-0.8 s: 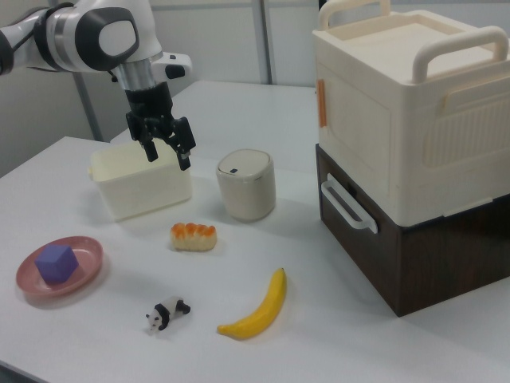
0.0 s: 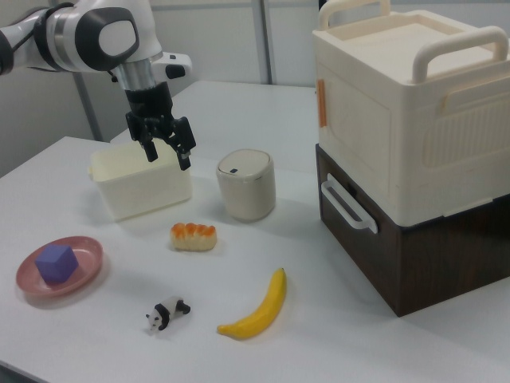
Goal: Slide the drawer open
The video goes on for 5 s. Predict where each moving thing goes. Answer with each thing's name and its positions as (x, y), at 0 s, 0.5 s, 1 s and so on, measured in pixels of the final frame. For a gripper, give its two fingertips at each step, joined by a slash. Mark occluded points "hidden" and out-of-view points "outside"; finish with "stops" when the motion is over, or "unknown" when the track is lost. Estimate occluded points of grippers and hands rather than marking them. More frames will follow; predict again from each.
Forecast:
dark wooden drawer with white handle: (355, 207) (355, 207) (355, 207) (355, 207) (355, 207) (355, 207) (355, 207) (355, 207) (351, 210) (347, 214) (342, 217)
gripper: (187, 169)/(157, 162) (189, 168)/(153, 166) (190, 167)/(147, 174) (240, 169)/(200, 186) (296, 182)/(263, 208) (326, 194)/(300, 220) (334, 195)/(314, 217) (348, 200)/(332, 218) (345, 204)/(336, 213) (342, 205)/(338, 210) (315, 213)/(310, 218)

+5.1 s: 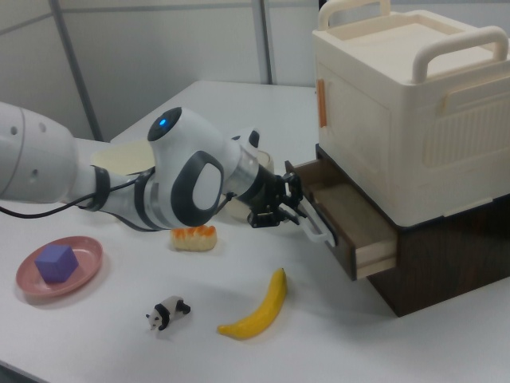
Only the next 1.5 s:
gripper: (305, 216)/(300, 221) (289, 215)/(283, 222) (278, 201)/(253, 223) (229, 183)/(198, 193)

